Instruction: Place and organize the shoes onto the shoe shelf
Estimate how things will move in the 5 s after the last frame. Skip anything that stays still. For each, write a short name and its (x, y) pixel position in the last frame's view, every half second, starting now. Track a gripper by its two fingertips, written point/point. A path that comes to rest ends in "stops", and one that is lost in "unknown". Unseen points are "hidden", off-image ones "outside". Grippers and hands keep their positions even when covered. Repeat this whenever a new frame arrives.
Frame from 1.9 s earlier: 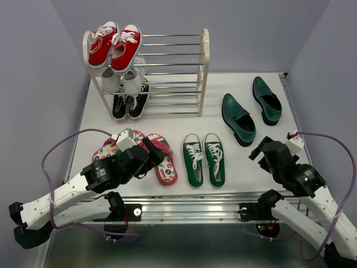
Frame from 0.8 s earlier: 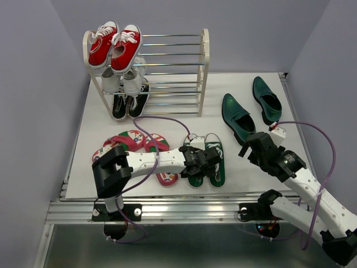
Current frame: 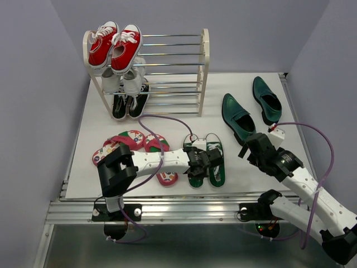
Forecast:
green sneaker: (194, 160) (189, 152) (187, 135) (185, 125) (181, 123) (178, 114) (173, 100) (164, 95) (160, 91) (156, 92) (154, 96)
robot's left gripper: (198, 176)/(198, 176) (191, 169)/(191, 169) (188, 153)/(188, 153) (182, 144)/(182, 144) (179, 141)/(179, 141) (178, 132)/(178, 132) (174, 117)/(174, 117) (166, 111)/(166, 111) (160, 108)/(160, 108) (157, 108)/(157, 108) (156, 110)/(156, 110)

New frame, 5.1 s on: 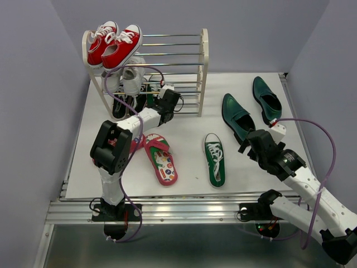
green sneaker: (153, 96) (154, 98) (154, 99) (155, 103) stops
robot's left gripper: (156, 111)/(156, 111) (156, 110)/(156, 110) (159, 110)/(159, 110) (157, 112)/(157, 112) (147, 101)/(164, 102) (144, 118)/(162, 114) (131, 146)/(149, 139) stops
robot's right gripper: (244, 146)/(263, 154) (244, 145)/(264, 154) (244, 145)/(264, 154) (244, 144)/(263, 152) (243, 144)/(262, 152) (232, 155)/(252, 158) (214, 172)/(233, 169) (211, 177)/(230, 174) (212, 177)/(228, 175) (213, 178)/(222, 177) (215, 174)/(222, 173)

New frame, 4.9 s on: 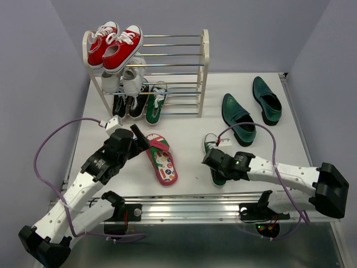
green sneaker: (215, 160) (216, 159) (216, 159) (216, 159) (209, 146) (190, 132) (181, 116) (176, 102) (176, 96) (180, 93) (179, 94)
robot's right gripper: (215, 175)/(223, 175) (217, 174)/(223, 173) (216, 175)/(226, 174) (220, 173)/(220, 173) (211, 158)/(211, 158) (192, 147)/(192, 147) (181, 130)/(181, 130) (176, 117)/(176, 117) (174, 112)/(174, 112) stops

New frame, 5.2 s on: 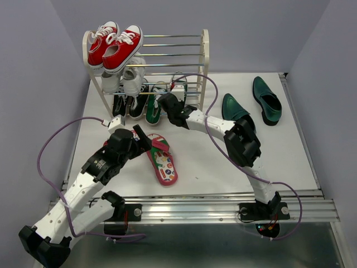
robot's left gripper: (133, 148)/(150, 140) (133, 148)/(150, 140) (133, 148)/(150, 140) (133, 148)/(150, 140) (133, 148)/(150, 140) (133, 148)/(150, 140) (137, 149)/(153, 141) (141, 137)/(158, 130) (141, 125)/(157, 119) (150, 120)/(156, 119) (152, 120)/(156, 119)
robot's right gripper: (176, 110)/(176, 110) (174, 111)/(175, 111) (171, 109)/(177, 109) (176, 108)/(176, 108) (172, 107)/(180, 107) (167, 107)/(185, 106) (188, 131)/(208, 130) (201, 144)/(221, 144) (203, 145)/(222, 144) stops

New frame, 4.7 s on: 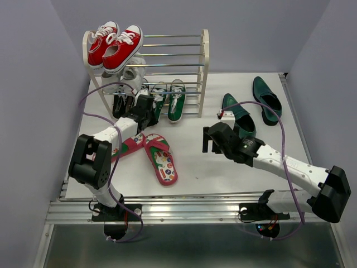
pink patterned sandal: (161, 159) (161, 159) (161, 159) (161, 159) (161, 159) (161, 159) (161, 159) (161, 159) (161, 159) (165, 154) (172, 143)
robot's left gripper: (151, 120)/(154, 120) (153, 120)/(156, 119) (150, 118)/(160, 115) (144, 118)/(161, 112) (126, 140)/(143, 130) (120, 162)/(136, 151) stops
robot's right gripper: (205, 144)/(225, 143) (205, 144)/(225, 143) (206, 145)/(225, 144) (208, 147)/(228, 147) (206, 159)/(224, 157) (189, 171)/(206, 165) (167, 166)/(182, 161) (167, 162)/(177, 159) (169, 157)/(172, 156) (174, 151)/(174, 151) (182, 137)/(182, 137)

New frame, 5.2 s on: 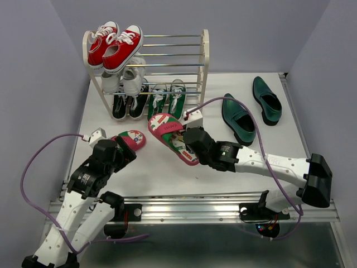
pink patterned sandal: (174, 138) (172, 113) (175, 97) (178, 84) (182, 71) (186, 70) (187, 72) (189, 77) stops
robot's left gripper: (117, 163)/(134, 152) (118, 162)/(134, 152) (119, 161)/(136, 150) (120, 160)/(136, 149) (121, 159)/(137, 149) (121, 159)/(137, 149) (121, 159)/(137, 149) (121, 159)/(138, 149) (122, 158)/(139, 147) (123, 157)/(138, 145) (111, 153)/(125, 138)
robot's right gripper: (187, 132)/(187, 132) (188, 107)/(188, 107) (185, 91)/(185, 91) (191, 84)/(191, 84) (195, 76)/(195, 76) (197, 75)/(197, 75) (195, 70)/(201, 74) (188, 68)/(203, 77) (185, 68)/(205, 75) (181, 84)/(201, 84) (191, 116)/(209, 111)

